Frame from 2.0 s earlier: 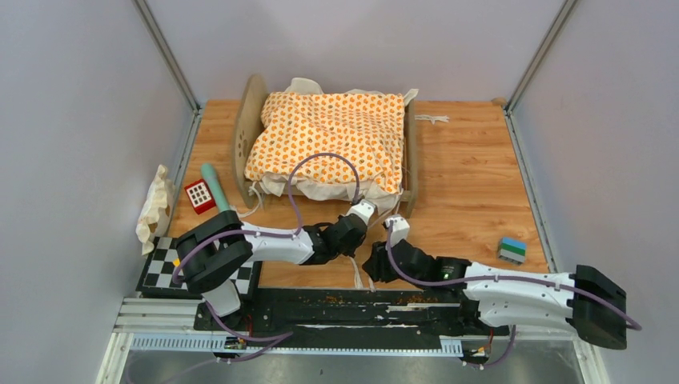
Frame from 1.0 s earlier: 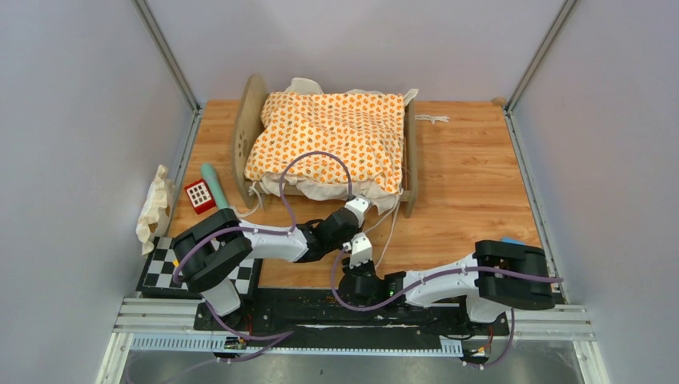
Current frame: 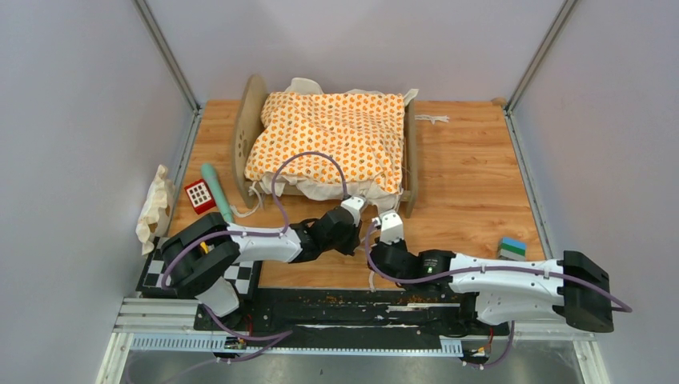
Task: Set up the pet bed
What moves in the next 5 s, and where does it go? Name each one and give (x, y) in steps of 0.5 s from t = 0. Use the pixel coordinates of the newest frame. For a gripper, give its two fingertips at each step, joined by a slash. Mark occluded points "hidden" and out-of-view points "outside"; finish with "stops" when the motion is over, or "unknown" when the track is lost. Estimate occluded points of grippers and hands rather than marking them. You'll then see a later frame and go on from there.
robot's left gripper: (359, 242)/(359, 242) (371, 243)/(371, 243) (366, 236)/(372, 239) (343, 227)/(349, 230) (318, 225)/(325, 228) (303, 227)/(312, 230) (302, 233)/(312, 235) (302, 233)/(312, 236) (302, 234)/(311, 236) (303, 231)/(313, 233) (334, 220)/(344, 224)
robot's right gripper: (381, 256)/(382, 256) (405, 256)/(405, 256) (413, 259)/(416, 259) (383, 264)/(391, 261) (360, 265)/(363, 243) (375, 277)/(365, 259) (374, 275)/(364, 265) (377, 276)/(370, 269) (370, 271)/(370, 270) (369, 276)/(368, 275) (370, 270)/(370, 269)

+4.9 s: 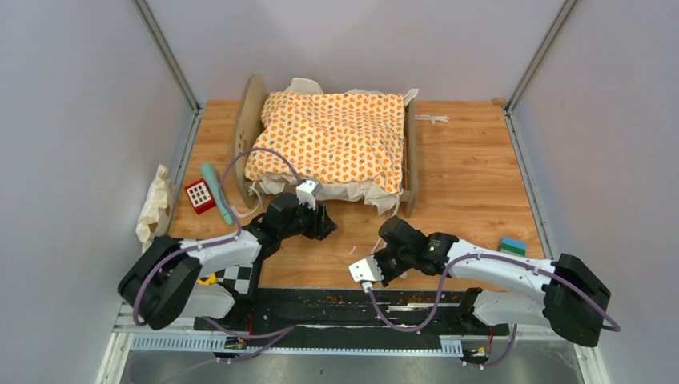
robot's left gripper: (327, 222)/(337, 226) (359, 217)/(370, 224) (379, 219)/(390, 226) (384, 220)/(395, 225) (385, 223)/(394, 226) (392, 224)/(402, 228) (393, 228)/(401, 231) (400, 231)/(400, 231) (399, 227)/(399, 227) (395, 227)/(395, 227) (387, 223)/(387, 223)
robot's right gripper: (370, 271)/(369, 270) (380, 273)/(380, 273) (384, 273)/(383, 272) (386, 273)/(386, 273) (386, 274)/(386, 273) (386, 274)/(386, 273) (386, 274)/(386, 273) (386, 275)/(385, 274) (386, 264)/(386, 263) (391, 255)/(392, 254) (393, 239)/(393, 239)

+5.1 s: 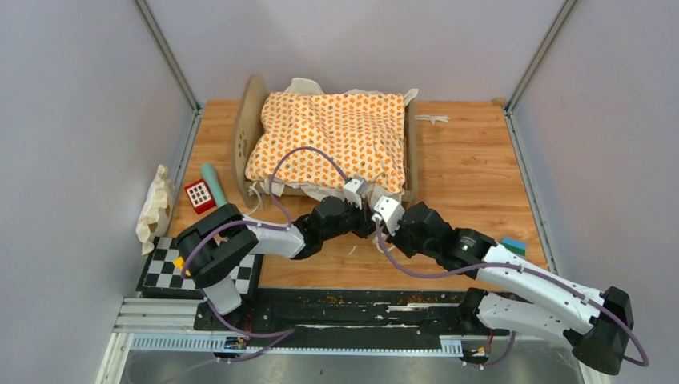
robot's left gripper: (386, 222)/(386, 222) (382, 220)/(382, 220) (381, 219)/(381, 219) (384, 223)/(384, 223) (382, 223)/(382, 223) (375, 222)/(381, 225) (364, 218)/(373, 222) (336, 213)/(353, 216) (341, 213)/(359, 214) (352, 216)/(368, 216) (357, 215)/(371, 214)
robot's right gripper: (392, 237)/(392, 236) (395, 242)/(396, 242) (401, 237)/(402, 236) (386, 232)/(386, 232) (379, 228)/(379, 228) (371, 223)/(372, 222) (367, 222)/(368, 222) stops

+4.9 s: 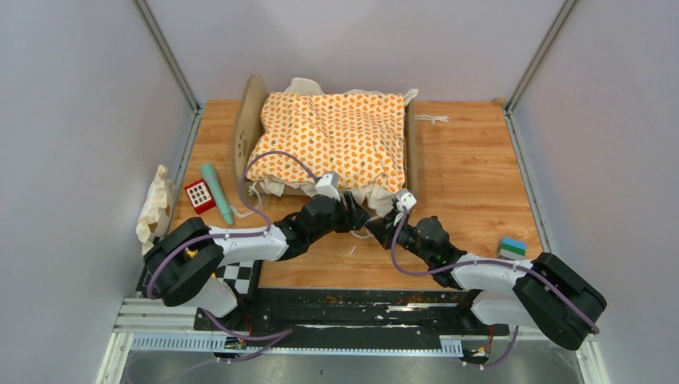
robot's left gripper: (356, 215)/(371, 214) (357, 213)/(369, 211) (363, 210)/(371, 208) (370, 208)/(370, 208) (366, 206)/(366, 206) (366, 207)/(366, 207) (366, 208)/(366, 208) (365, 209)/(365, 209) (354, 199)/(354, 199) (353, 188)/(353, 188) (355, 171)/(355, 171)
robot's right gripper: (365, 223)/(365, 223) (365, 223)/(365, 223) (365, 223)/(366, 222) (367, 225)/(369, 223) (375, 224)/(388, 216) (378, 236)/(389, 230) (377, 234)/(388, 227) (382, 234)/(382, 234) (412, 232)/(413, 233) (442, 227)/(443, 228) (465, 227)/(465, 228)

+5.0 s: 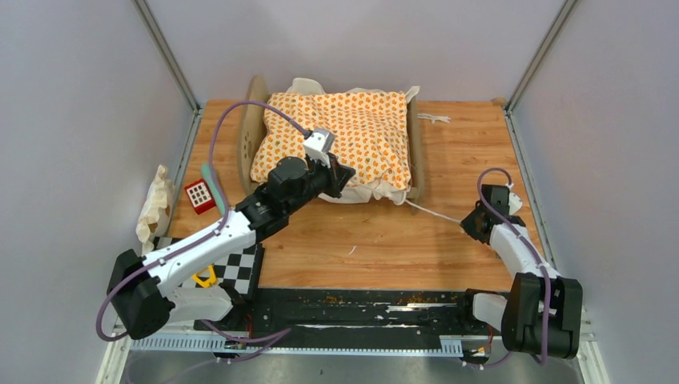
wooden pet bed frame: (331, 146) (331, 146) (331, 146) (331, 146) (331, 146) (331, 146) (331, 146) (331, 143) (327, 143) (347, 167) (354, 169)
orange patterned cushion with ties: (334, 143) (334, 143) (334, 143) (334, 143) (334, 143) (334, 143) (334, 143) (335, 140) (334, 142) (349, 162) (355, 168)
robot's left gripper: (354, 171)/(354, 171) (357, 195)/(357, 195) (341, 193)/(341, 193) (349, 205)/(355, 210) (346, 176)/(370, 195) (417, 147)/(440, 160) (405, 160)/(428, 169) (421, 164)/(429, 166) (400, 187)/(402, 189) (378, 242)/(380, 245) (343, 247)/(345, 257)
robot's right gripper: (466, 227)/(467, 228) (488, 233)/(489, 234) (498, 235)/(498, 236) (495, 232)/(498, 236) (484, 198)/(503, 216) (482, 187)/(504, 202) (477, 197)/(497, 212) (474, 202)/(492, 216) (478, 198)/(497, 212) (484, 192)/(503, 205) (474, 176)/(492, 184)

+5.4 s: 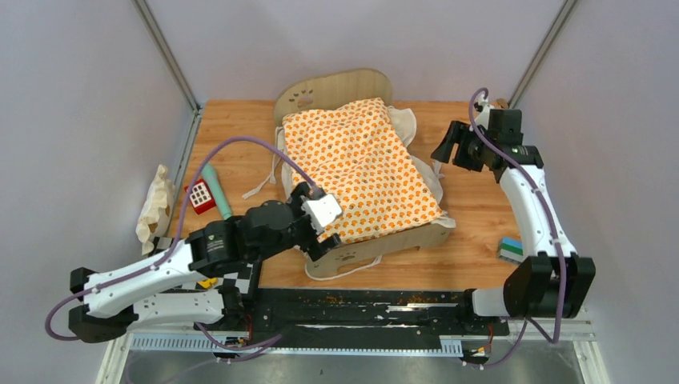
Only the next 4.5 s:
wooden pet bed frame: (360, 171) (360, 171) (360, 171) (367, 167) (385, 158) (399, 152) stops
orange patterned cushion with ties: (360, 173) (360, 173) (360, 173) (365, 168) (380, 158) (392, 151) stops
robot's left gripper: (321, 203)/(339, 234) (289, 206)/(315, 230) (284, 211)/(310, 233) (270, 207)/(299, 224) (280, 207)/(310, 224) (328, 186)/(354, 212) (379, 195)/(397, 226) (376, 184)/(396, 213) (419, 183)/(433, 210) (425, 186)/(438, 213)
robot's right gripper: (434, 155)/(453, 160) (409, 151)/(427, 152) (405, 159)/(412, 158) (422, 174)/(426, 175) (435, 188)/(442, 196) (444, 171)/(460, 184) (515, 167)/(534, 182) (522, 175)/(542, 190) (518, 181)/(538, 194) (517, 185)/(537, 197)

